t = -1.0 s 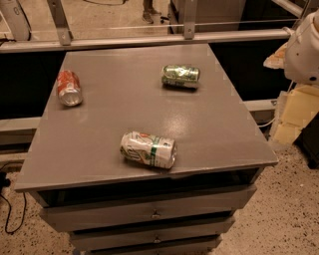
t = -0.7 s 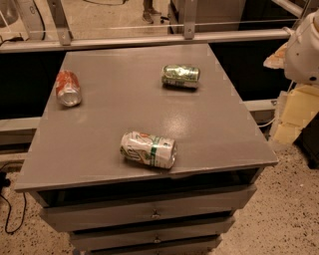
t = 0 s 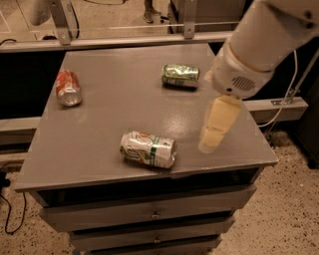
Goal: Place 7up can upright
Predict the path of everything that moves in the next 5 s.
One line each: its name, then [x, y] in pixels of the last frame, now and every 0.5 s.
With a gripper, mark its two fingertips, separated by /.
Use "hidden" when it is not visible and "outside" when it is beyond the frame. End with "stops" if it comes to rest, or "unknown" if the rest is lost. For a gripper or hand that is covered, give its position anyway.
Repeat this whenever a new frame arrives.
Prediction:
white and green 7up can: [149, 150] [149, 150] [149, 150] [149, 150] [149, 150] [152, 143] [156, 132] [155, 124] [155, 116] [154, 113] [153, 114]
robot gripper with yellow fingers: [206, 149]/[207, 77] [174, 157]/[182, 84] [142, 165]/[158, 91] [130, 168]/[145, 106] [128, 161]/[139, 132] [129, 149]/[140, 124] [131, 135]/[141, 114] [133, 125]/[142, 104] [135, 116]/[143, 94] [138, 113]/[145, 89] [140, 113]/[148, 88]

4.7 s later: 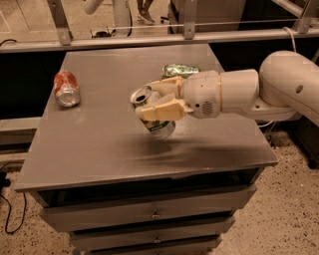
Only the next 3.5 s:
white and green 7up can: [153, 113] [153, 114] [154, 116] [154, 118] [154, 119] [155, 120] [155, 122] [155, 123]
robot gripper with yellow fingers: [139, 113]/[146, 88] [141, 113]/[148, 89] [144, 115]/[150, 90] [146, 116]/[152, 92] [147, 118]/[153, 93] [150, 122]/[156, 92] [159, 129]/[163, 87] [168, 137]/[171, 82]

